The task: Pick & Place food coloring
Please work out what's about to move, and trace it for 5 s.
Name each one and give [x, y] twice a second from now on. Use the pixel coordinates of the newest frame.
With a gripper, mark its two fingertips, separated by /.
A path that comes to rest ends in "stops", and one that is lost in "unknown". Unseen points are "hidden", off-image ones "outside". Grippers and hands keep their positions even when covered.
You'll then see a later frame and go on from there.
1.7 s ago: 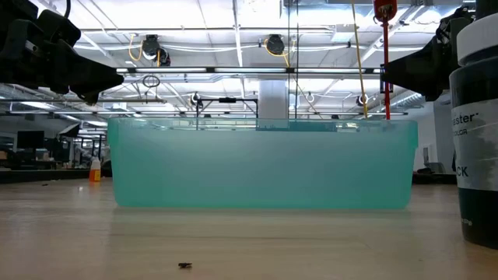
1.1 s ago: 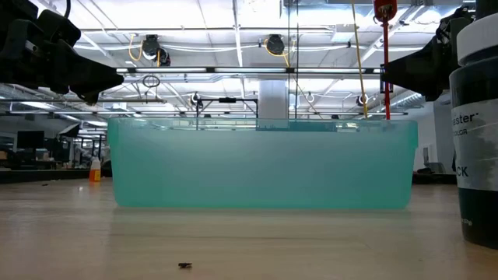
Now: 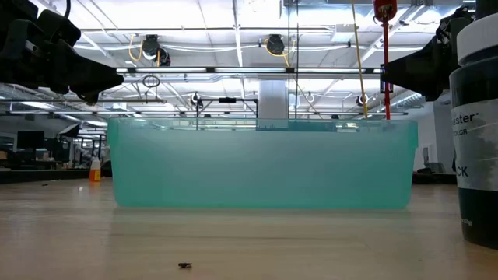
robot's left gripper: [127, 80]/[120, 74] [127, 80]/[120, 74] [127, 80]/[120, 74] [127, 80]/[120, 74] [128, 62]/[122, 54] [130, 47]/[125, 37] [114, 81]/[117, 75] [85, 127]/[92, 128] [89, 159]/[99, 162] [94, 170]/[103, 173] [90, 174]/[101, 177]

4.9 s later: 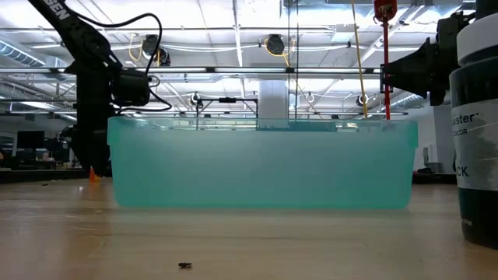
orange food coloring bottle: [95, 170] [95, 170] [107, 165] [169, 145] [219, 128] hidden hidden hidden hidden hidden hidden
robot's left gripper: [89, 175]/[99, 178] [89, 174]/[99, 177] [102, 168]/[104, 168] [175, 82]/[175, 81] [217, 148]/[214, 149] [226, 181]/[223, 182] [222, 117]/[216, 117] [166, 93]/[171, 96] [132, 138]/[141, 139] [139, 157]/[149, 158] [136, 164]/[146, 165]

